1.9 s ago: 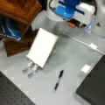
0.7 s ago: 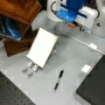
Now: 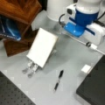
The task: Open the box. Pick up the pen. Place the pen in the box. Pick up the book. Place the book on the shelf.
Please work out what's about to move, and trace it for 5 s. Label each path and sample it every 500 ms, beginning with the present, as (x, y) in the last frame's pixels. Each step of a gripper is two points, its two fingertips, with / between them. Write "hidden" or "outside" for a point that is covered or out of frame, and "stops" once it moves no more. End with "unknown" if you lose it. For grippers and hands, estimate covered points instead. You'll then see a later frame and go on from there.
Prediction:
gripper: (74, 36)/(87, 45) (74, 43)/(87, 53) (75, 54)/(88, 64) (74, 59)/(90, 67) (73, 66)/(88, 72) (74, 70)/(89, 73) (75, 71)/(89, 71) (79, 70)/(90, 70) (80, 69)/(90, 67) (83, 70)/(93, 67) (84, 70)/(92, 68)

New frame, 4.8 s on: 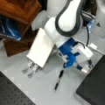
black box with hinged lid: (95, 84) (95, 84) (95, 84) (95, 84) (95, 84) (95, 84) (95, 85) (95, 85) (95, 86) stops
gripper: (84, 70)/(93, 68) (85, 71)/(93, 69) (86, 71)/(95, 69) (87, 71)/(94, 70) (89, 71)/(91, 71) (89, 71)/(90, 71) (89, 72)/(91, 72) (90, 73)/(91, 73) (91, 73)/(92, 73) (93, 71)/(95, 71) (101, 67)/(103, 66)

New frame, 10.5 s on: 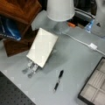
gripper: outside outside outside (100, 54)/outside (86, 47)/outside (74, 44)/(91, 52) (66, 45)/(83, 51) (60, 50)/(77, 53) (58, 59)/(75, 58) (54, 67)/(69, 63) (52, 72)/(67, 66)

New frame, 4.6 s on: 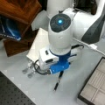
black pen: (59, 81) (59, 81) (59, 81) (59, 81) (59, 81) (59, 81) (59, 81) (59, 81) (59, 81) (59, 80) (60, 78)
gripper: (54, 69)/(68, 64) (52, 72)/(66, 67) (52, 77)/(66, 72) (51, 80)/(64, 75) (50, 81)/(63, 77) (51, 83)/(65, 79) (52, 84)/(65, 80) (52, 85)/(65, 80) (55, 84)/(62, 81) (58, 83)/(60, 82) (59, 80)/(61, 79)

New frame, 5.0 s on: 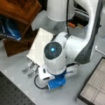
black pen: (60, 78) (62, 74) (68, 67) (77, 62) (87, 63) (97, 67) (103, 71) hidden (103, 91) (103, 93) (103, 93)
gripper: (59, 80)/(61, 79) (61, 76)/(64, 76) (68, 68)/(70, 68) (76, 63)/(78, 64) (88, 64)/(91, 65) (97, 69)/(99, 70) outside outside outside (103, 87)/outside (100, 84)/outside

